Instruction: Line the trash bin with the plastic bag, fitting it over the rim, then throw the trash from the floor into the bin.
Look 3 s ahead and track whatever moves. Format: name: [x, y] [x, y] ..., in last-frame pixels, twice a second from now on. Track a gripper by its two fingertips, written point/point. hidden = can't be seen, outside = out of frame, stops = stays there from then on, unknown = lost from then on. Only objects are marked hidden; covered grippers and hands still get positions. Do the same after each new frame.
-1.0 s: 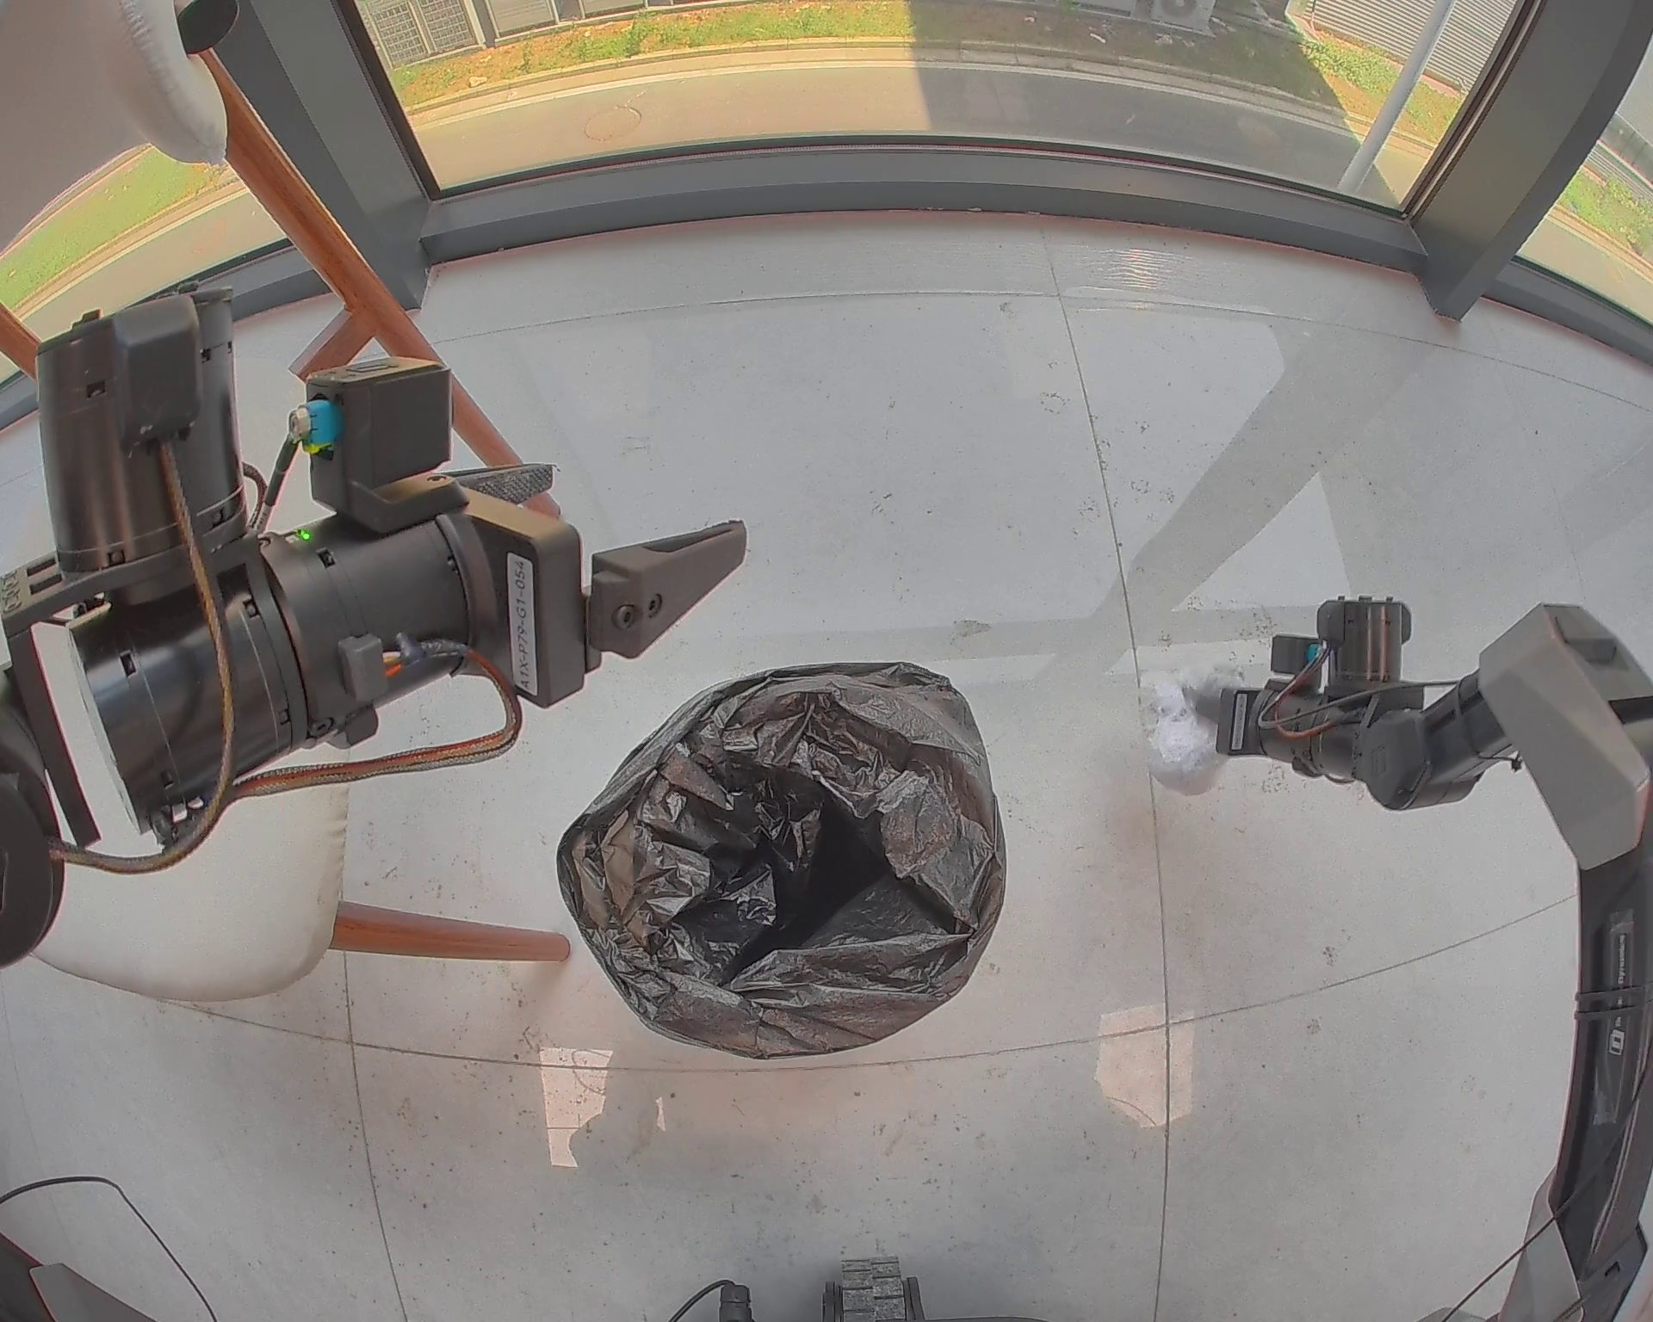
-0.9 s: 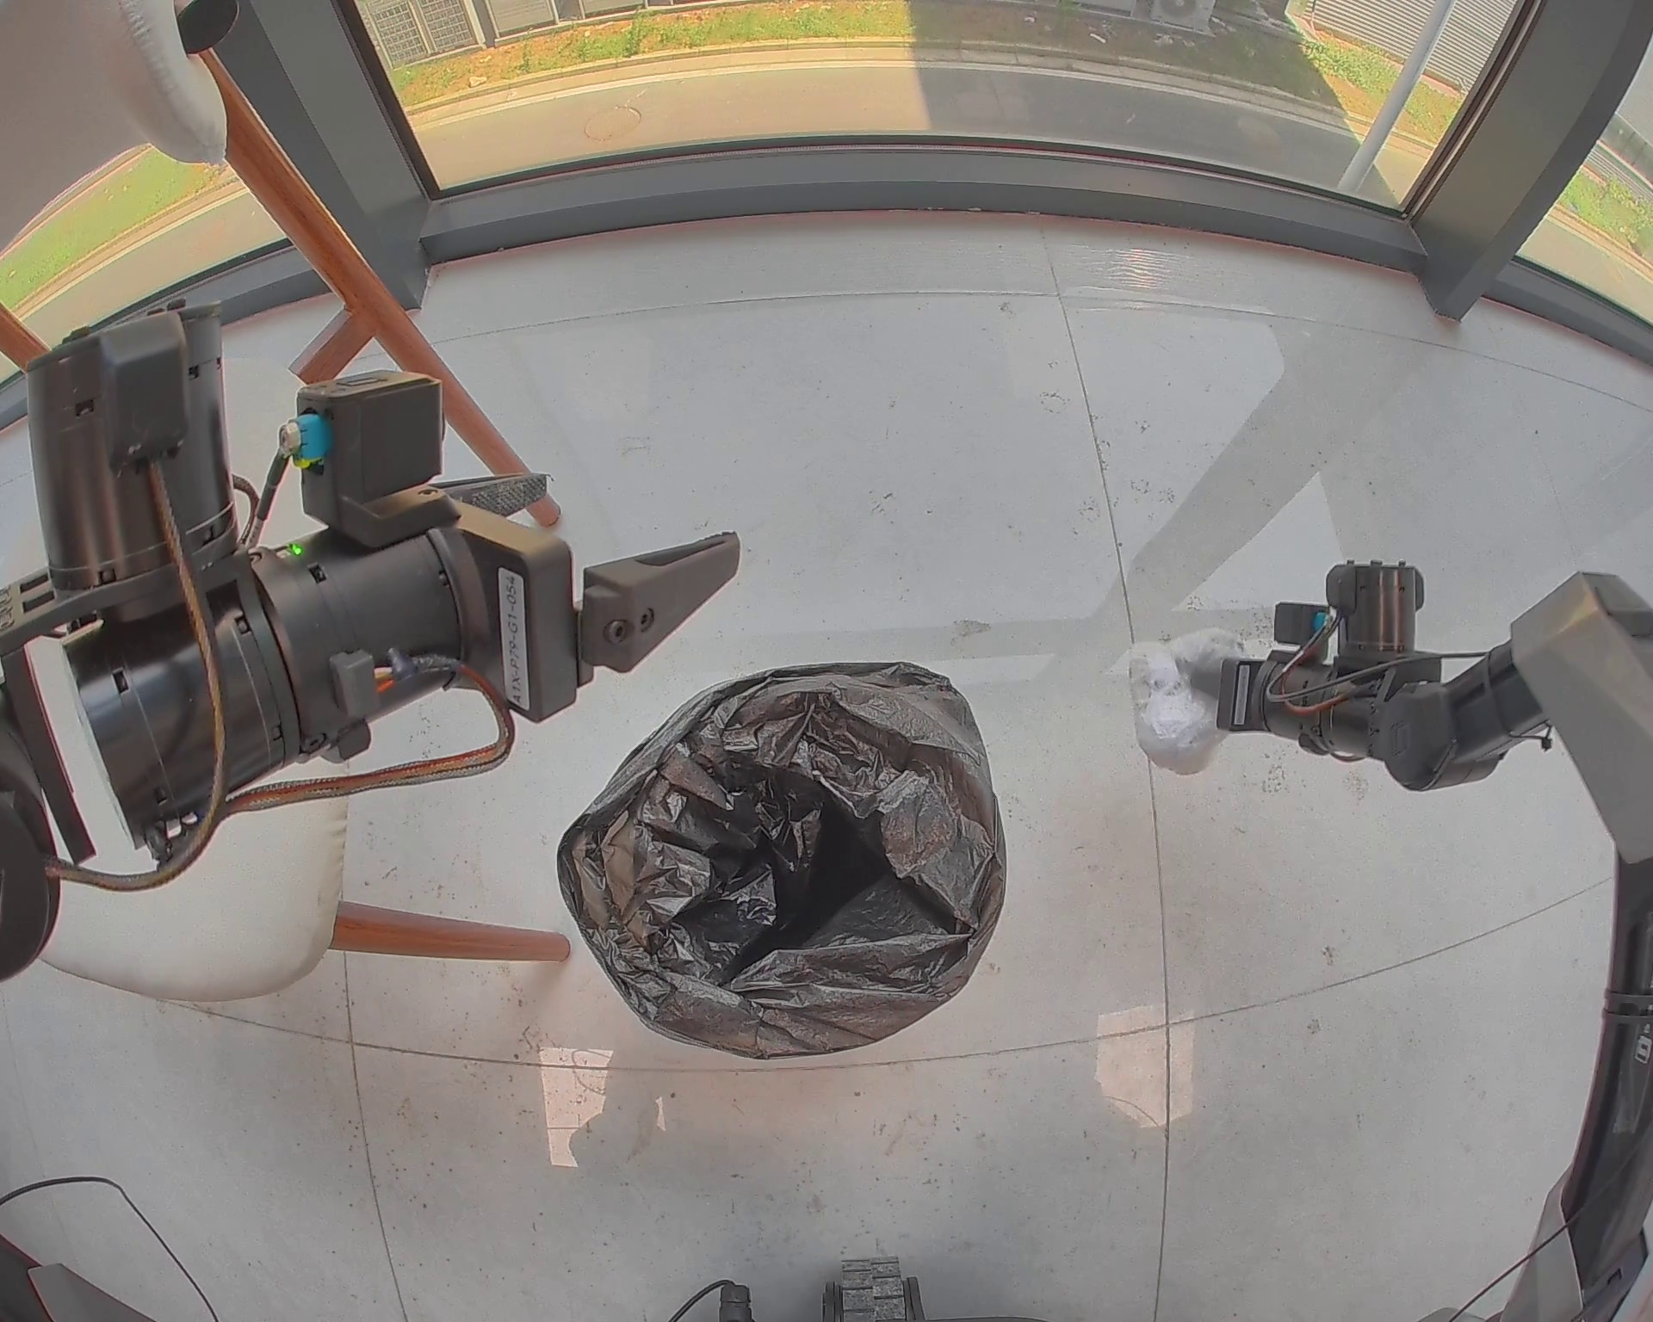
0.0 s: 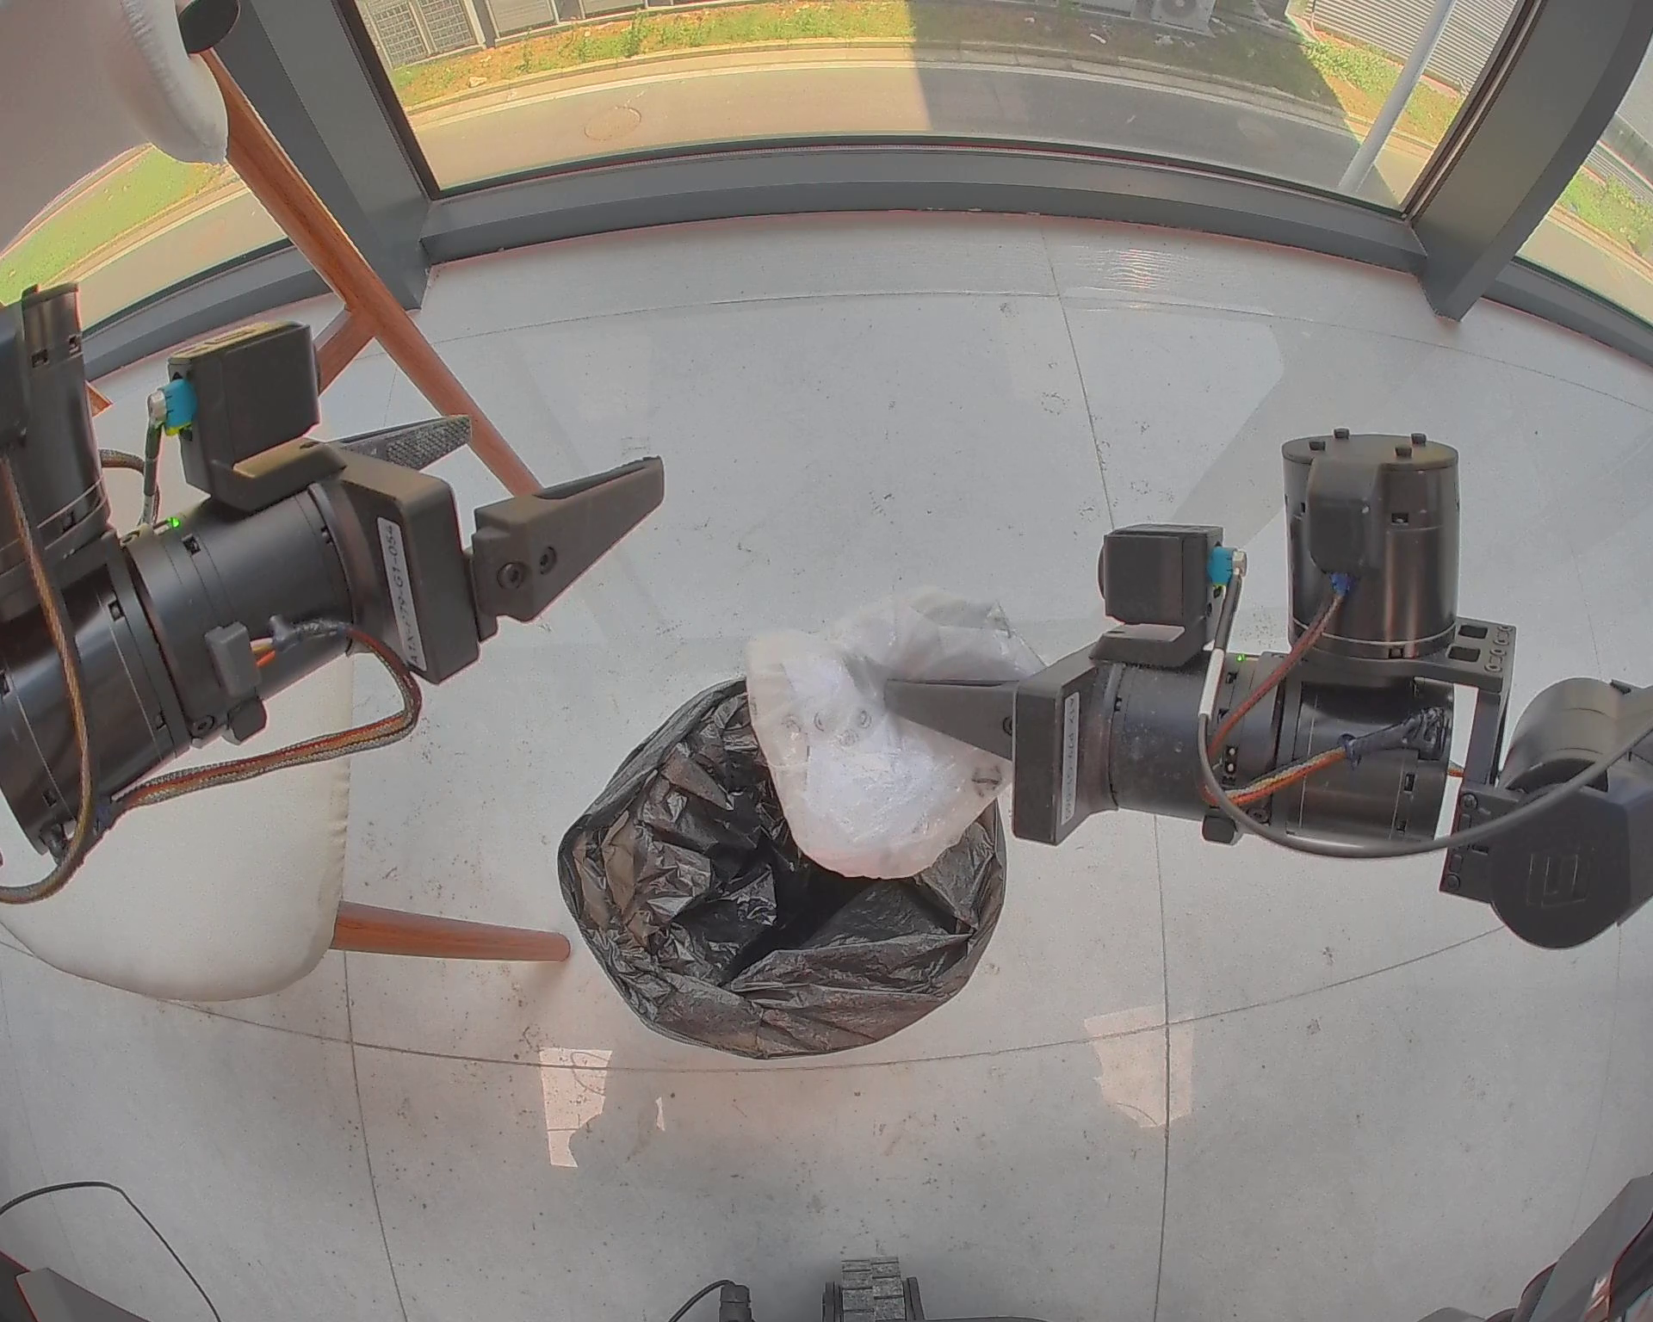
crumpled white plastic bag: [883, 731] [861, 747] [834, 837] stops
robot's left gripper: [459, 434]/[645, 472] [428, 401]/[612, 426] [250, 336]/[403, 300] [21, 654]/[122, 630] [97, 1060]/[211, 1134] [122, 1120]/[245, 1207] [88, 1118]/[207, 1172]
robot's right gripper: [894, 705]/[907, 699] [829, 661]/[919, 632] [1039, 513]/[1166, 527] [1497, 701]/[1572, 720] [1551, 1059]/[1636, 1018] [1548, 1108]/[1636, 1049] [1561, 1102]/[1648, 1046]

